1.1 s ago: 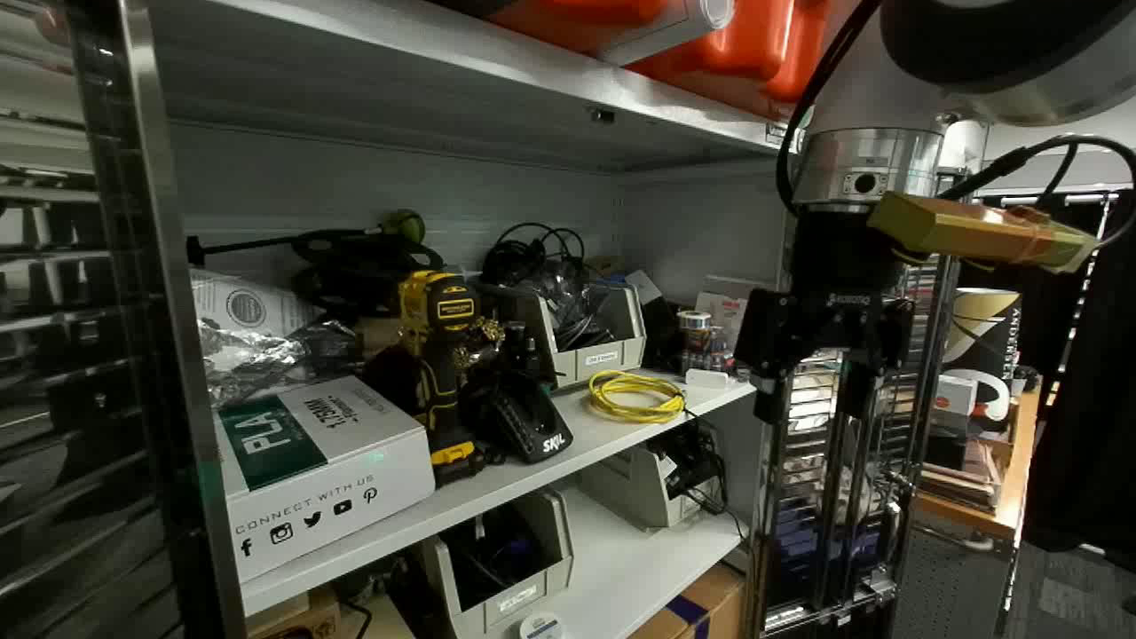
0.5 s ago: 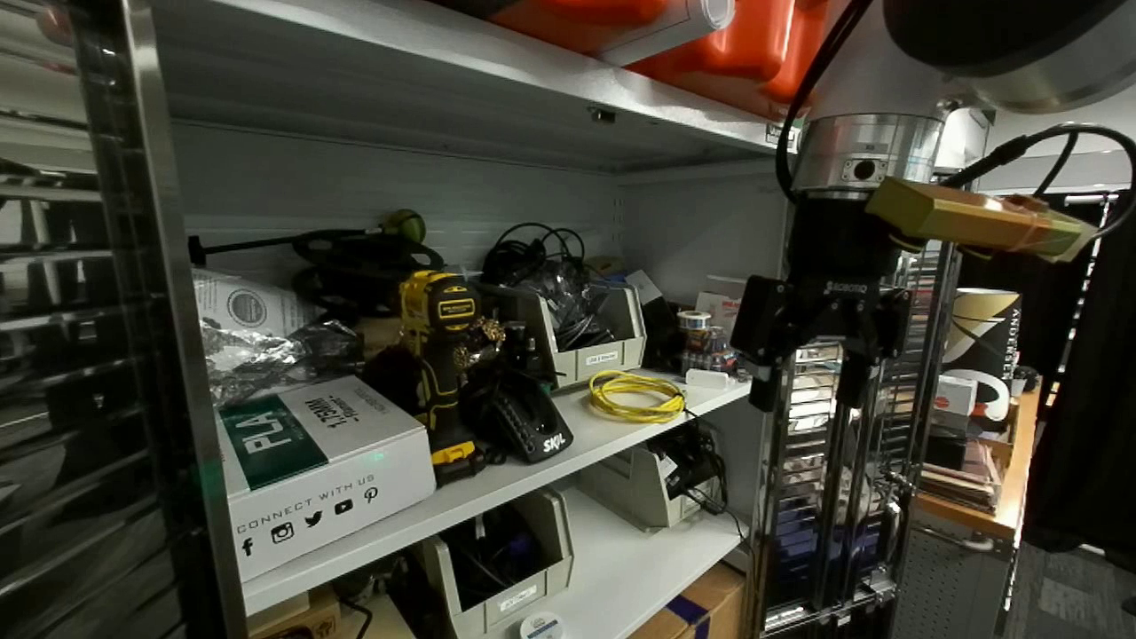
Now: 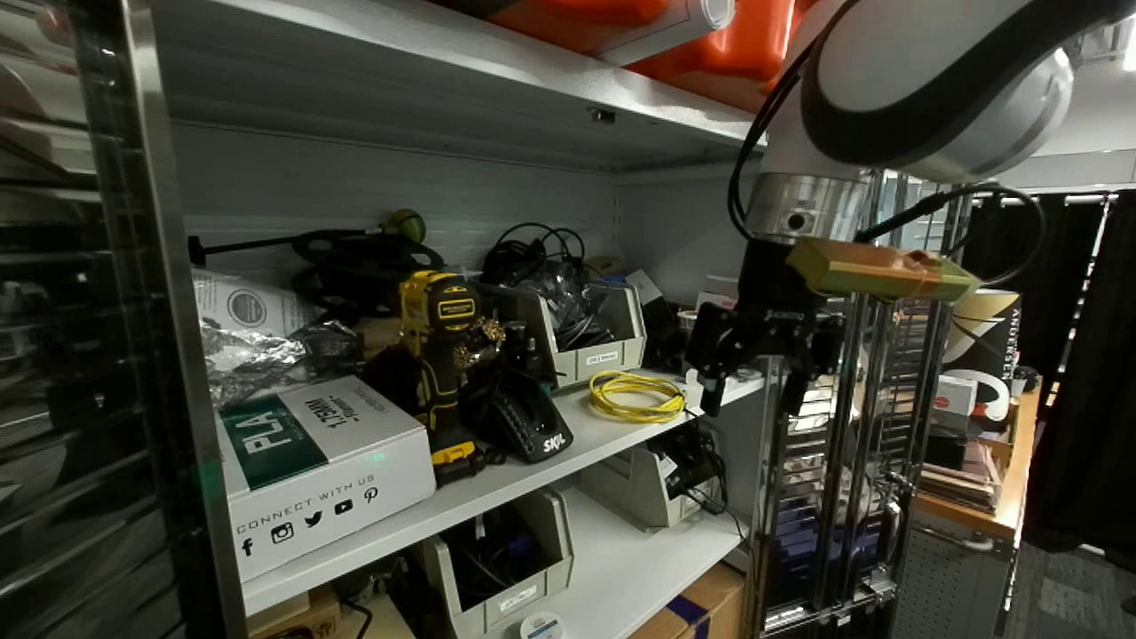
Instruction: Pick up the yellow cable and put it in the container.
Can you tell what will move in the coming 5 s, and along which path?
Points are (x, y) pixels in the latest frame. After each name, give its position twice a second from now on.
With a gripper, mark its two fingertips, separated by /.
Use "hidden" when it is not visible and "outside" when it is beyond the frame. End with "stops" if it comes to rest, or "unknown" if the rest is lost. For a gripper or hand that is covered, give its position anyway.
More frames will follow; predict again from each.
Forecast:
coiled yellow cable: (635, 396) (635, 396) (635, 396) (635, 396) (635, 396) (634, 396) (634, 396) (633, 396) (632, 394) (647, 391) (647, 360)
gripper: (786, 411)/(713, 413) (729, 426)/(661, 419) (715, 401)/(652, 387) (696, 398)/(639, 386) (681, 406)/(625, 395) (705, 403)/(649, 400) (713, 409)/(654, 412) (685, 410)/(656, 410) (679, 407)/(670, 406) (694, 396)/(686, 396) (698, 362)/(690, 362)

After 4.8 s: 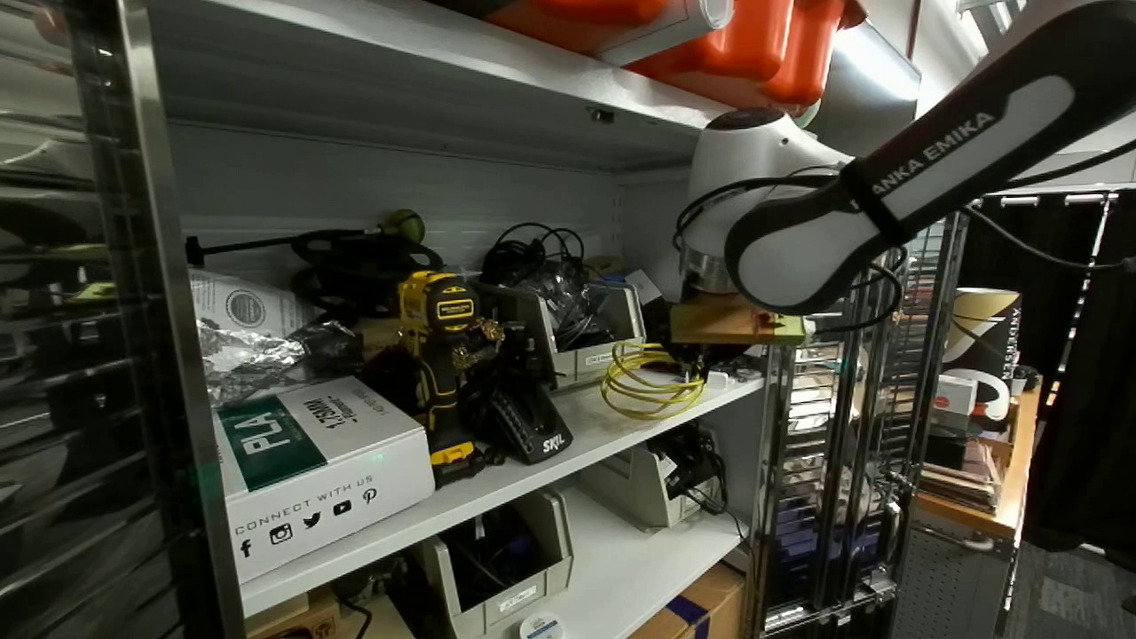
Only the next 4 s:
coiled yellow cable: (651, 382) (639, 329) (619, 289) (589, 283) (564, 289) (571, 303) stops
gripper: (701, 379)/(693, 379) (689, 332)/(681, 331) (663, 299)/(656, 297) (621, 291)/(614, 288) (604, 298)/(596, 295) (617, 291)/(582, 276) (638, 306)/(588, 286) (657, 343)/(604, 322) (651, 414)/(589, 393)

